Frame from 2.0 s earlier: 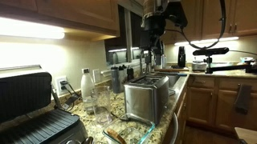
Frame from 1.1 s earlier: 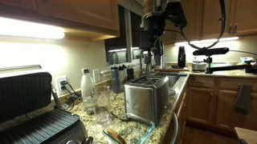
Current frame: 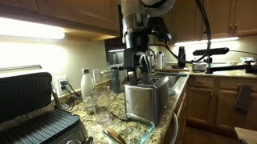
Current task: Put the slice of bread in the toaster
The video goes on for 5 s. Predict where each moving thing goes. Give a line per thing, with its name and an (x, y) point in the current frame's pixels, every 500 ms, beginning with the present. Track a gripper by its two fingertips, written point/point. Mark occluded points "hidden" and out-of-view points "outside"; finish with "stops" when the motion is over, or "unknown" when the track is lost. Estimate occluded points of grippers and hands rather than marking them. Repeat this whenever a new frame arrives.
slice of bread: (117, 138) (117, 138) (117, 138) (117, 138) (117, 138) (117, 138) (117, 138) (117, 138) (117, 138) (120, 138) (116, 131)
gripper: (146, 84)/(135, 85) (137, 98)/(123, 101) (131, 109)/(115, 114) (130, 115)/(113, 122) (128, 122)/(111, 129) (126, 126)/(109, 134) (126, 129)/(108, 138) (125, 131)/(108, 140) (124, 129)/(108, 139) (120, 133)/(112, 139) (117, 132)/(115, 134)

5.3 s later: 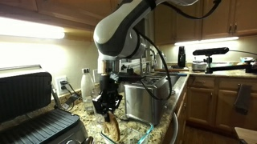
slice of bread: (112, 126) (112, 105) (112, 84) (124, 67) (135, 64) (146, 65) (151, 68) (156, 71) (155, 73) (154, 74) (152, 76)
gripper: (110, 122)/(108, 123) (107, 95)/(104, 95) (112, 79)/(109, 79) (125, 61)/(122, 61) (136, 59)/(134, 59) (148, 61)/(145, 61) (155, 63)/(152, 63) (158, 67)/(155, 67) (157, 68)/(154, 68) (156, 69)/(153, 69) (154, 71)/(152, 71)

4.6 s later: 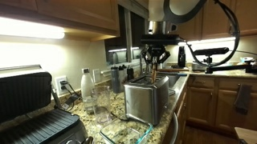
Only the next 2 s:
slice of bread: (154, 74) (152, 77) (151, 86) (151, 89) (151, 89)
gripper: (156, 70)/(153, 70) (154, 72)/(151, 72) (156, 75)/(149, 74) stops

